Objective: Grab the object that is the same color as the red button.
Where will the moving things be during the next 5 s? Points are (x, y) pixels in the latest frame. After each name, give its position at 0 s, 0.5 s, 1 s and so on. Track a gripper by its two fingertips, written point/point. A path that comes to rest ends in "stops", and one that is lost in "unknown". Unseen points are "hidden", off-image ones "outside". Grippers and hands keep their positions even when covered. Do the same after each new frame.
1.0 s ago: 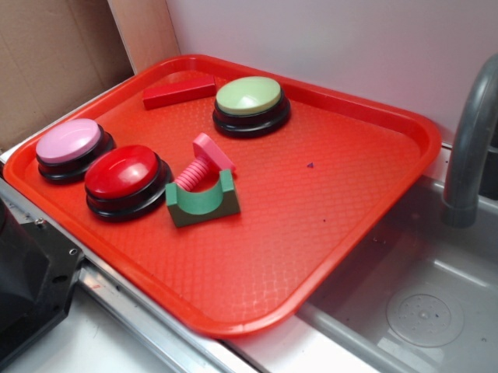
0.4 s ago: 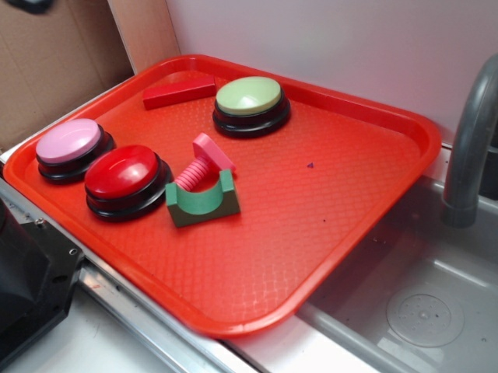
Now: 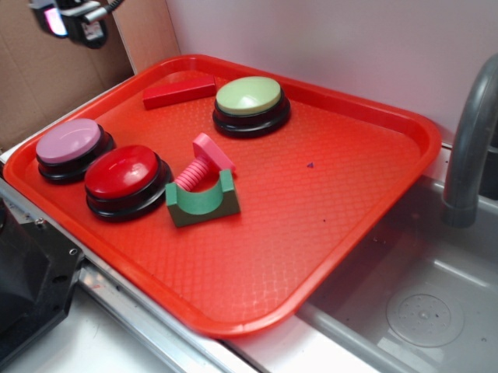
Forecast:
red rectangular block: (180, 92) (180, 92) (180, 92) (180, 91) (170, 89) (141, 126) (156, 132) (156, 132) (159, 132) stops
robot's right gripper: (77, 37)/(104, 47) (128, 59)/(145, 75) (163, 85)/(173, 107) (170, 97)/(178, 117) (157, 86)/(165, 103) (149, 39)/(154, 52) (147, 34)/(156, 48) (126, 67)/(156, 77) (138, 113)/(169, 126) (155, 128)/(184, 144) (164, 130)/(184, 143)

